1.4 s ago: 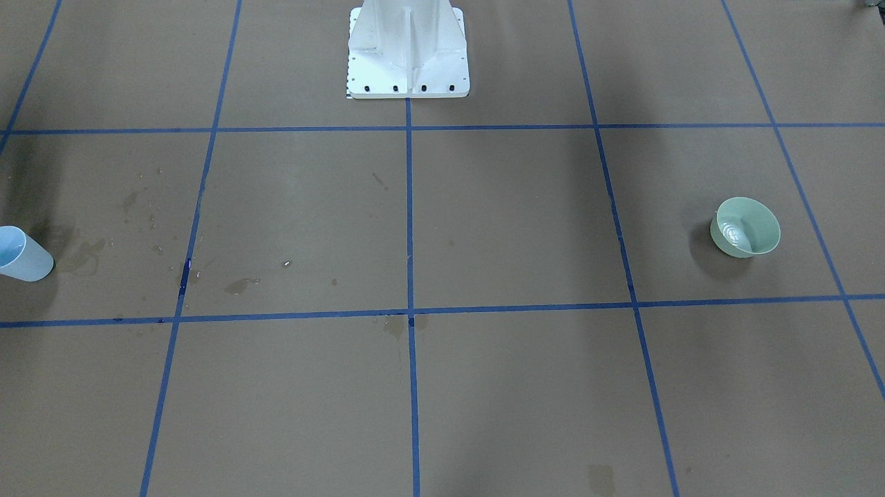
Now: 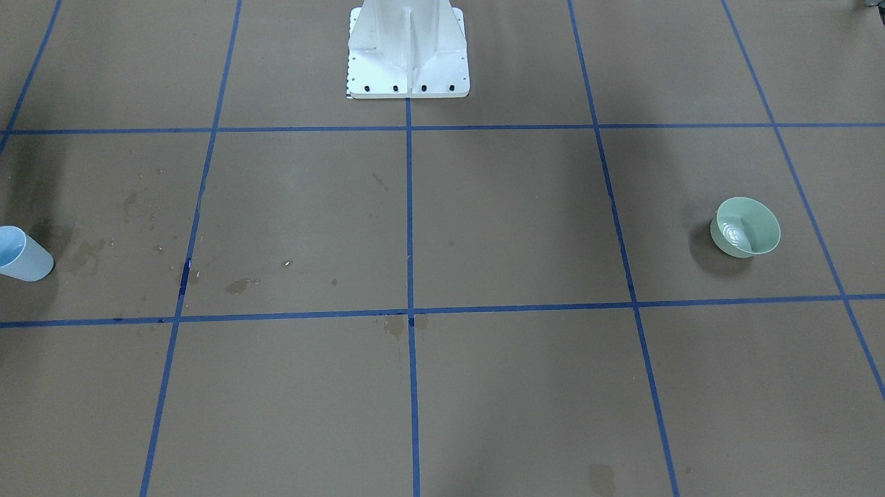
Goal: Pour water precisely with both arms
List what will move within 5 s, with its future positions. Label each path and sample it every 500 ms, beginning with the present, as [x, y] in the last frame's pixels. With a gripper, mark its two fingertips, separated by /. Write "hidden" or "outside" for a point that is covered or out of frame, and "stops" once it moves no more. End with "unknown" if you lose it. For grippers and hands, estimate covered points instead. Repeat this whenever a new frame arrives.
pale green bowl: [745, 228] [745, 228] [745, 228] [745, 228] [743, 228] [740, 223] [649, 234] [537, 248] [467, 252] [402, 254] [403, 258]
robot's left gripper: outside [882, 211]/[837, 210] [820, 230]/[777, 229] [792, 234]/[750, 232] [771, 235]/[751, 234] [758, 225]/[757, 224] [750, 235]/[749, 235] [581, 241]/[580, 242] [444, 235]/[443, 235] [429, 243]/[428, 244] [439, 249]/[432, 251]

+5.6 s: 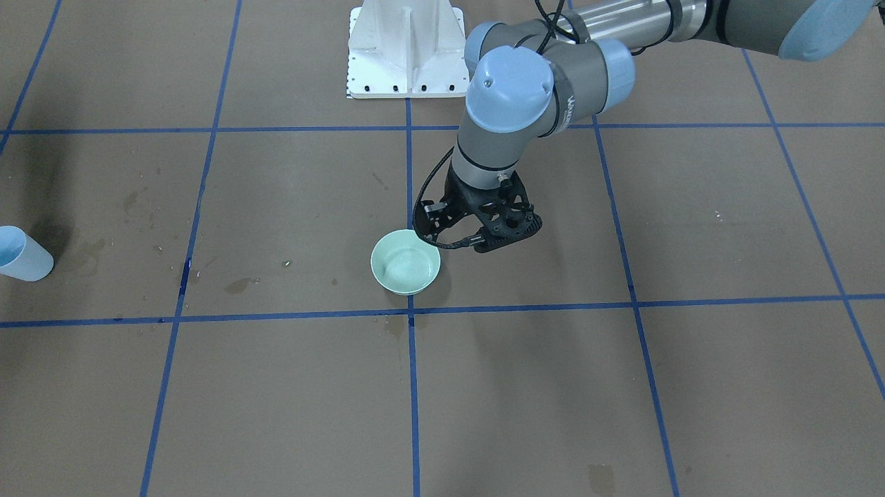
robot's left gripper: [478, 224]/[434, 238] [501, 203]/[448, 218] [505, 199]/[452, 214] stops
robot's right gripper: outside outside outside outside outside outside outside [48, 199]/outside [50, 216]/outside [52, 226]/outside [64, 240]/[11, 222]

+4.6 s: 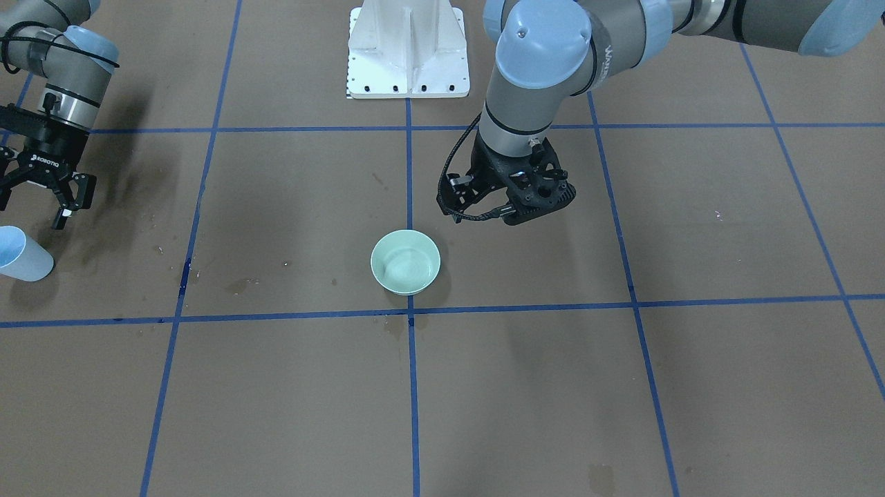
light blue cup: [21, 254] [21, 254] [20, 254] [19, 256] [18, 257] [16, 257] [15, 257] [14, 258] [13, 260] [11, 261] [10, 268]
robot's right gripper: [55, 229]/[0, 212] [67, 242]/[13, 224] [62, 244]/[8, 226] [40, 252]/outside [36, 258]/outside [40, 263]/outside [39, 269]/outside [36, 273]/outside [39, 282]/outside [34, 285]/outside [18, 288]/outside

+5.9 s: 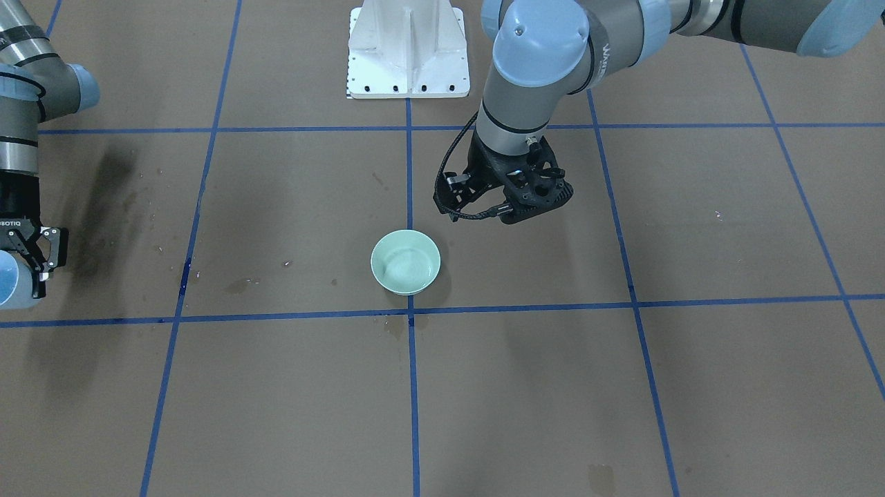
light blue cup: [7, 280] [114, 274] [193, 258] [253, 242] [297, 229] [335, 217] [373, 206] stops
robot's left gripper: [506, 197]/[455, 214] [506, 197]/[454, 213] [522, 194]/[468, 208] [564, 196]/[506, 210] [615, 203]/[555, 214] [659, 209]/[598, 216] [677, 211]/[616, 217] stops
robot's right gripper: [40, 299]/outside [148, 289]/[99, 308] [233, 254]/[198, 282] [280, 238]/[250, 268] [338, 204]/[313, 234] [374, 195]/[352, 223] [383, 196]/[361, 222] [384, 195]/[360, 220] [387, 198]/[364, 222] [381, 198]/[358, 222] [377, 195]/[354, 219]

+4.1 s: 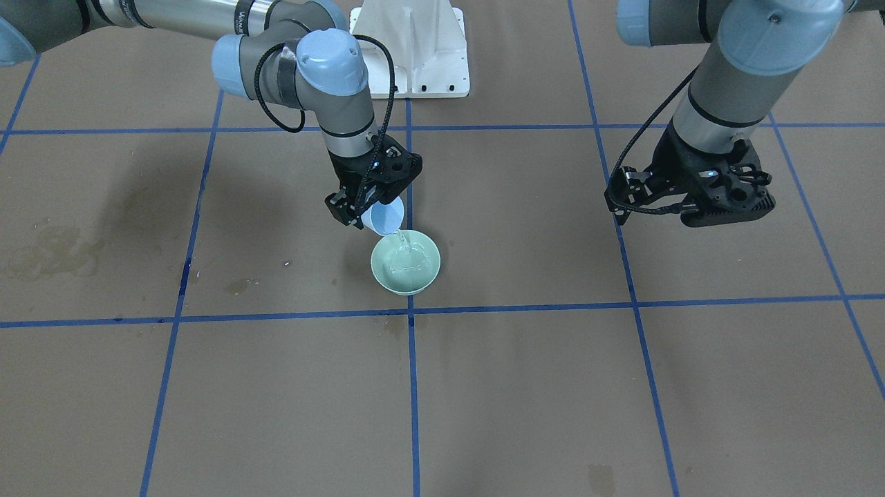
light blue cup: [383, 214] [379, 212] [375, 212] [368, 216] [352, 222] [336, 229] [266, 232] [157, 232] [100, 230] [74, 216] [74, 192]
robot's left gripper: [681, 211]/[620, 218] [680, 211]/[620, 218] [680, 211]/[619, 218] [679, 211]/[619, 218] [679, 211]/[619, 217] [679, 210]/[618, 216] [677, 206]/[617, 213] [676, 202]/[615, 208] [676, 202]/[615, 208] [671, 199]/[611, 207] [669, 198]/[609, 206]
robot's right gripper: [387, 198]/[363, 222] [379, 198]/[356, 221] [376, 196]/[353, 220] [376, 199]/[353, 223] [388, 205]/[364, 229] [376, 218]/[347, 242] [288, 239]/[243, 253] [196, 241]/[141, 247] [164, 242]/[113, 241] [69, 241]/[25, 227] [90, 216]/[52, 202]

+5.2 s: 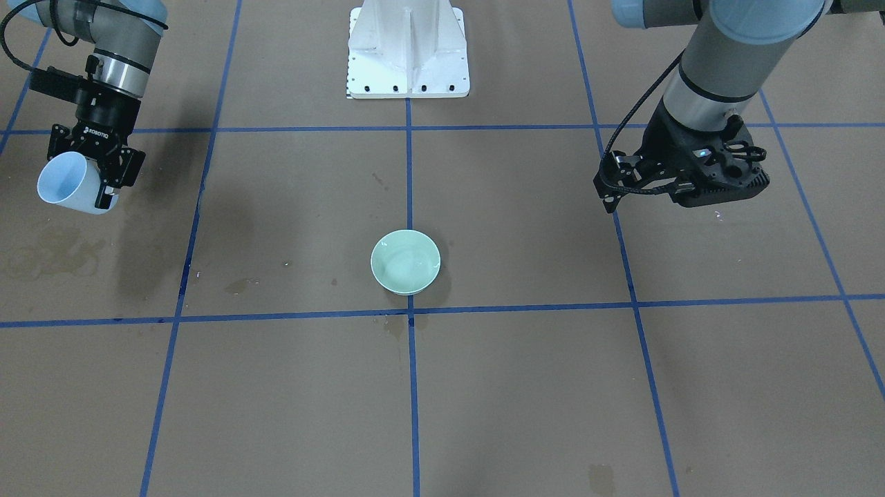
light blue cup: [75, 182] [96, 175] [101, 175] [104, 176] stops
robot's right gripper: [100, 208]/[64, 196] [120, 197]/[86, 186] [128, 197]/[94, 186] [128, 197]/[95, 186] [125, 199]/[92, 188] [124, 200]/[90, 188] [131, 198]/[86, 182] [141, 192]/[96, 178] [134, 185]/[88, 171] [129, 179]/[82, 165] [129, 171]/[81, 157]

